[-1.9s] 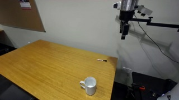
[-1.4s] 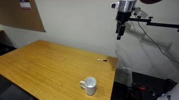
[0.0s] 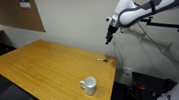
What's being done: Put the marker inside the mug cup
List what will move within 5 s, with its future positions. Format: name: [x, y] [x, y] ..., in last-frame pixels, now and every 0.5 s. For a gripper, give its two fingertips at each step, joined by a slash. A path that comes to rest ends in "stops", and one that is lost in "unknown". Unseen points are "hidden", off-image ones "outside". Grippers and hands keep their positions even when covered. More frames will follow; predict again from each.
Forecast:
gripper: [107, 39]/[107, 44] [106, 41]/[106, 45] [106, 42]/[105, 47] [105, 45]/[104, 50] [105, 48]/[104, 52] [105, 50]/[104, 55] [104, 51]/[104, 56] [104, 52]/[104, 57] [104, 54]/[104, 59] [103, 55]/[103, 59] [102, 56]/[102, 61]

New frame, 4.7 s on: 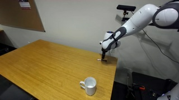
white marker with black cap: [102, 60] [102, 60] [102, 60] [102, 60] [102, 60] [101, 60] [100, 59] [98, 58] [96, 58] [93, 58] [89, 57]
gripper: [103, 55]/[102, 60] [102, 56]/[102, 61] [102, 58]/[101, 61] [101, 58]/[101, 61] [101, 59]/[101, 60] [101, 60]/[101, 60] [99, 59]/[99, 60] [98, 58]/[98, 59] [95, 57]/[95, 58] [92, 58]/[92, 58] [88, 56]/[88, 57]

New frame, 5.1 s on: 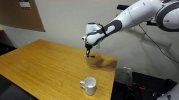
white marker with black cap: [89, 56] [87, 58] [86, 59] [85, 59] [84, 59] [84, 58] [83, 57] [82, 57] [80, 55] hidden hidden
gripper: [88, 56]/[88, 57] [86, 58]/[85, 58] [85, 59]/[85, 60] [84, 59]/[84, 60] [83, 58]/[83, 59] [82, 58]/[82, 58] [81, 57]/[81, 58] [80, 57]/[79, 58] [79, 55]/[78, 56] [77, 52]/[77, 53] [77, 52]/[76, 53]

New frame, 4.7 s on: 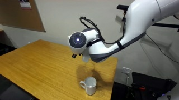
white marker with black cap: hidden hidden hidden hidden hidden hidden [74, 57] [76, 57] [80, 56] [81, 60] [83, 64]
gripper: [77, 51]/[76, 53] [77, 52]/[76, 53] [74, 53]/[73, 54] [72, 55]/[71, 56] [71, 55]/[70, 56] [74, 55]/[73, 55] [74, 57]/[73, 57] [75, 56]/[74, 56] [81, 55]/[80, 55] [82, 59]/[80, 59] [84, 63]/[82, 63]

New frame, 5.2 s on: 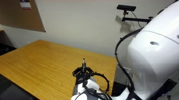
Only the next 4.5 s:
white marker with black cap: [84, 65] [86, 69] hidden hidden hidden hidden [90, 84] hidden hidden hidden
gripper: [85, 65]/[83, 65] [88, 69]/[86, 69] [89, 72]/[88, 72] [92, 74]/[84, 74] [92, 75]/[80, 75] [92, 73]/[79, 72] [89, 66]/[76, 65] [87, 57]/[74, 57] [87, 51]/[74, 51] [84, 48]/[71, 51]

